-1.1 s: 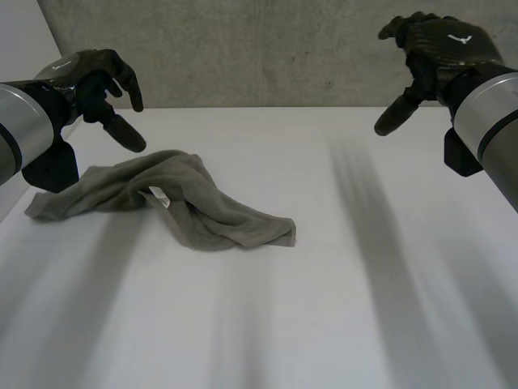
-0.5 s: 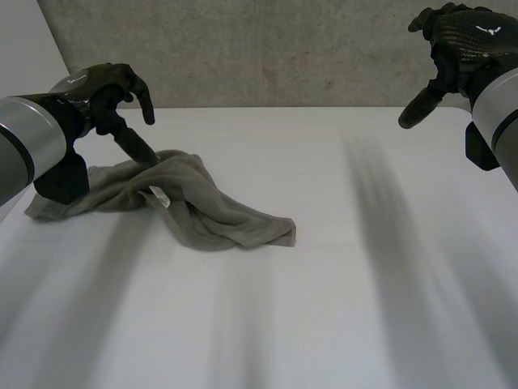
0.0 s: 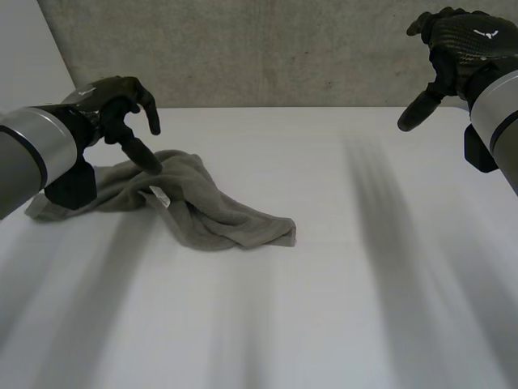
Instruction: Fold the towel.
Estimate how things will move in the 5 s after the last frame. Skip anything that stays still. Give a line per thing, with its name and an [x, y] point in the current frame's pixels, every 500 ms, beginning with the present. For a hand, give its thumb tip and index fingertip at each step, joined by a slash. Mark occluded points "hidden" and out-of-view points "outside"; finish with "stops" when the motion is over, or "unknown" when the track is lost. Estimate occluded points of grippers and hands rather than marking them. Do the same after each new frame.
gray towel: [168, 199] [168, 199] [170, 201] [174, 202] [176, 203] [178, 203] [207, 205] [314, 222] [322, 248] [317, 251] [306, 251]
left hand: [158, 170]/[156, 133] [161, 209]/[163, 175] [208, 218]/[214, 180] [266, 219]/[276, 176] [278, 224]/[291, 178] [184, 222]/[189, 190] [234, 194]/[237, 172] [363, 181]/[380, 147] [255, 235]/[271, 170] [191, 257]/[203, 209] [157, 221]/[168, 200]
right hand: [401, 127]/[409, 33] [401, 130]/[407, 37] [403, 136]/[406, 46] [407, 144]/[406, 56] [396, 164]/[389, 80] [357, 232]/[337, 156] [385, 276]/[361, 202] [472, 238]/[457, 163] [422, 275]/[390, 199] [389, 327]/[342, 262] [386, 318]/[342, 270]

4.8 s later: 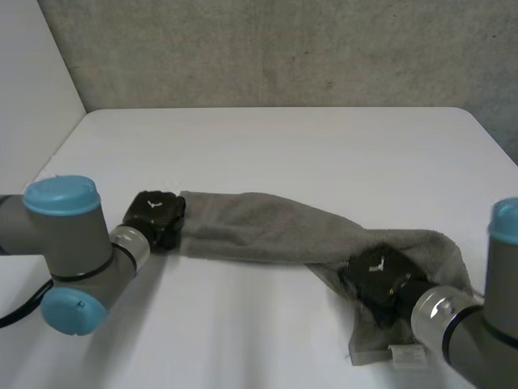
gray towel: [320, 253] [287, 247] [270, 247] [268, 247] [271, 249] [274, 249] [275, 249] [276, 249] [274, 232] [274, 239] [276, 253]
left hand: [172, 244]/[182, 220] [135, 186]/[147, 170] [126, 197]/[128, 154] [125, 267]/[133, 223] [110, 243]/[129, 218] [108, 243]/[121, 229] [109, 241]/[121, 226] [111, 239]/[123, 224] [99, 174]/[107, 160] [104, 180]/[113, 166] [115, 208]/[125, 194]
right hand: [383, 324]/[342, 276] [390, 309]/[342, 262] [373, 354]/[322, 277] [368, 369]/[317, 284] [368, 374]/[316, 288] [368, 376]/[317, 290] [370, 379]/[319, 297] [358, 351]/[315, 300] [378, 246]/[348, 214] [374, 231]/[347, 187] [362, 242]/[334, 180]

